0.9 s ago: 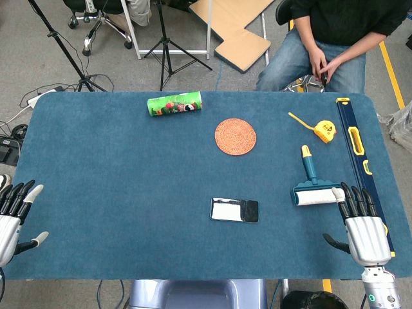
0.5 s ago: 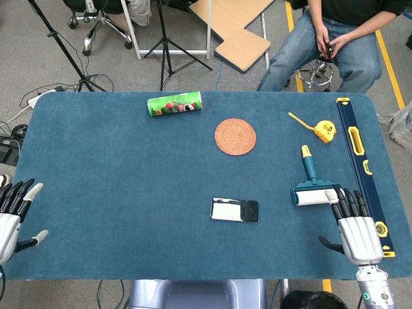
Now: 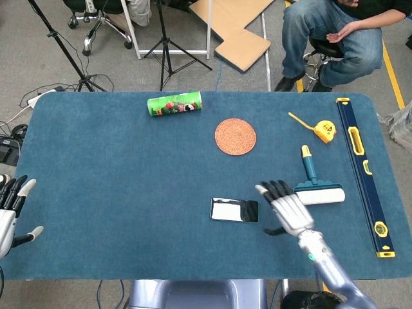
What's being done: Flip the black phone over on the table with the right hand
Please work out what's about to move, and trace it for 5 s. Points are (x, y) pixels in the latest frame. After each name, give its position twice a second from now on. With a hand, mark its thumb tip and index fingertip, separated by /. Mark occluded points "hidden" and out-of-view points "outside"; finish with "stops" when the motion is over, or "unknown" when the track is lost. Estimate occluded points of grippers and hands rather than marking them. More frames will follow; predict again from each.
black phone with light blue back: (234, 210) (234, 210) (234, 210) (234, 210) (235, 211) (229, 206) (217, 195) (215, 195) (227, 200) (242, 195) (240, 197)
left robot hand: (42, 227)/(35, 180) (44, 224)/(39, 178) (47, 224)/(42, 178) (48, 225)/(43, 178) (48, 225)/(43, 178) (48, 225)/(43, 178) (48, 225)/(43, 179) (50, 226)/(46, 180) (53, 228)/(50, 181) stops
right robot hand: (265, 230)/(256, 186) (226, 218)/(220, 183) (222, 223)/(216, 189) (220, 225)/(213, 192) (220, 224)/(215, 196) (215, 216)/(213, 188) (207, 202)/(208, 175) (211, 192)/(214, 171) (227, 192)/(231, 175) (242, 192)/(249, 168) (249, 195)/(257, 157)
human hand on the left: (356, 1)/(357, 6) outside (368, 0)/(372, 3) (375, 0)/(380, 2) (374, 0)/(379, 1) outside outside outside outside outside outside
human hand on the right: (335, 35)/(327, 37) (330, 36)/(324, 41) (321, 33)/(317, 39) (320, 34)/(316, 40) (322, 32)/(317, 40) (311, 14)/(309, 19) (310, 10)/(308, 14) stops

